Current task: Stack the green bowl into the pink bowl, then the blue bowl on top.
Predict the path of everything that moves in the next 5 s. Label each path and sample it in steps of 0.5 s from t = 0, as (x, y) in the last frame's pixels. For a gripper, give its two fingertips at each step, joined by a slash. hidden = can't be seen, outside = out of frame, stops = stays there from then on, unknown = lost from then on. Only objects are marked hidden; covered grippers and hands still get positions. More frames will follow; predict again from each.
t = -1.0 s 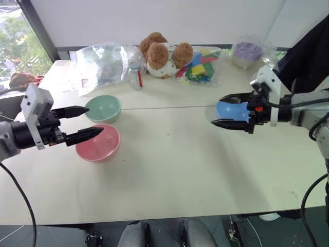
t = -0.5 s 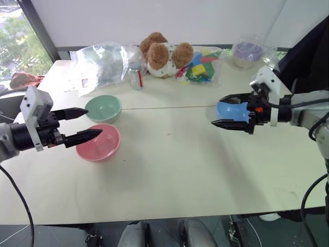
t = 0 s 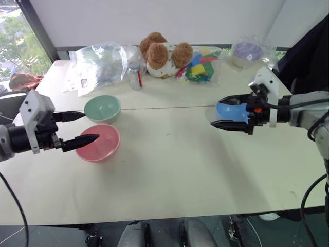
pink bowl: (98, 143) (98, 143) (125, 141) (170, 137) (173, 137) (175, 137) (177, 137) (176, 137) stops
green bowl: (103, 110) (103, 110) (103, 110) (103, 110) (105, 109) (106, 109) (108, 109) (132, 104) (157, 99) (177, 106) (176, 123)
left gripper: (86, 114)/(100, 135) (100, 145)/(105, 163) (129, 153)/(130, 161) (167, 152)/(168, 158) (138, 137)/(141, 148) (109, 121)/(114, 137) (91, 108)/(99, 128) (119, 108)/(124, 123) (146, 109)/(149, 119) (168, 116)/(168, 124) (171, 122)/(162, 137)
right gripper: (218, 101)/(210, 123) (212, 104)/(205, 127) (215, 104)/(207, 127) (222, 103)/(212, 126) (219, 103)/(210, 125) (216, 102)/(207, 124) (214, 102)/(205, 124) (222, 105)/(212, 127) (229, 108)/(220, 130) (239, 112)/(228, 132) (243, 113)/(230, 133)

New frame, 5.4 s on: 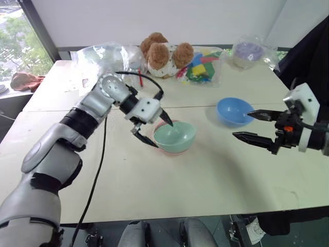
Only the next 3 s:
blue bowl: (235, 112) (235, 112) (229, 110) (200, 107) (176, 124) (175, 129) (174, 131)
left gripper: (173, 126)/(158, 147) (140, 104)/(141, 127) (125, 113)/(130, 135) (116, 113)/(122, 135) (118, 117)/(125, 139) (118, 113)/(125, 136) (118, 112)/(126, 134)
right gripper: (247, 114)/(232, 133) (236, 115)/(223, 127) (224, 117)/(219, 124) (207, 117)/(201, 125) (186, 132)/(186, 142) (197, 105)/(202, 128) (210, 101)/(214, 129)

